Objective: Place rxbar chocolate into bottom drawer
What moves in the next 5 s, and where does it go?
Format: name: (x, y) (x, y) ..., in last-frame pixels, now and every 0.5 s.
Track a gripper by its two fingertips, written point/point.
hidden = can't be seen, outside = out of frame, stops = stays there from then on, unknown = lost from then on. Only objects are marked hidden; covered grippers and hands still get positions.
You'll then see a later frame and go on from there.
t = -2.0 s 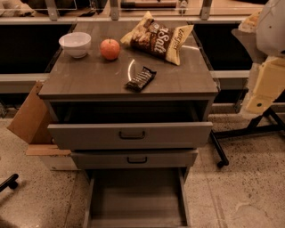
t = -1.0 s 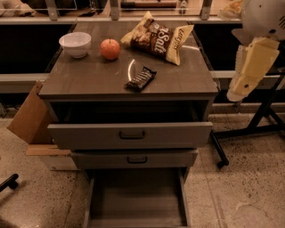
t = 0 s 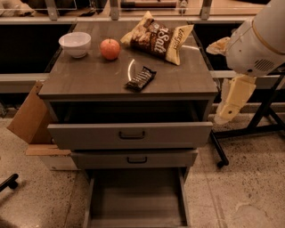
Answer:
robot gripper with yellow fingers: (219, 120)/(208, 49) (214, 120)/(204, 51) (202, 118)/(191, 54) (188, 114)/(181, 55) (175, 107)/(175, 53) (166, 104)/(166, 54) (165, 103)/(165, 54) (156, 101)/(161, 55) (148, 98)/(158, 55) (142, 95)/(155, 55) (139, 93)/(153, 56)

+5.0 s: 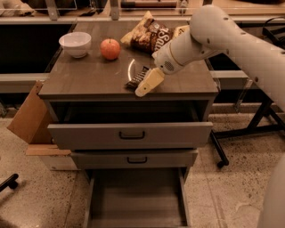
black rxbar chocolate bar: (141, 79) (141, 79) (141, 79) (140, 80) (139, 81) (138, 75) (138, 70) (133, 75) (131, 75) (132, 87) (130, 101)
robot gripper with yellow fingers: (139, 93)/(153, 56) (136, 94)/(151, 57) (134, 95)/(150, 59) (134, 95)/(146, 65) (133, 93)/(138, 77) (133, 85)/(137, 70) (134, 77)/(137, 64) (129, 83)/(132, 66) (127, 83)/(129, 69) (128, 94)/(129, 80) (126, 109)/(126, 95)

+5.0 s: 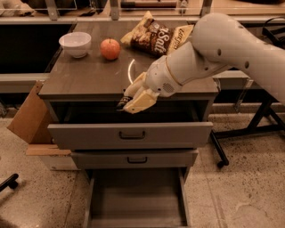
black rxbar chocolate bar: (130, 101) (134, 115) (137, 128) (142, 144) (152, 165) (151, 168) (150, 178) (150, 194) (151, 200) (157, 197) (161, 195)
robot gripper with yellow fingers: (126, 109)/(126, 95) (129, 123)/(129, 108) (133, 137)/(133, 122) (138, 153)/(138, 138) (147, 173)/(147, 159) (146, 176)/(146, 162) (146, 186)/(144, 174) (147, 203)/(145, 191) (147, 208)/(146, 197) (154, 205)/(152, 194) (159, 202)/(157, 192)

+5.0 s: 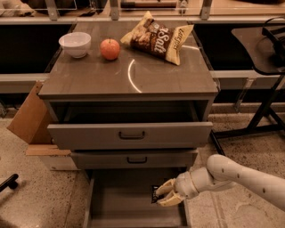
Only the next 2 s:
black rxbar chocolate bar: (161, 195) (163, 194) (163, 195) (161, 198) (159, 205)

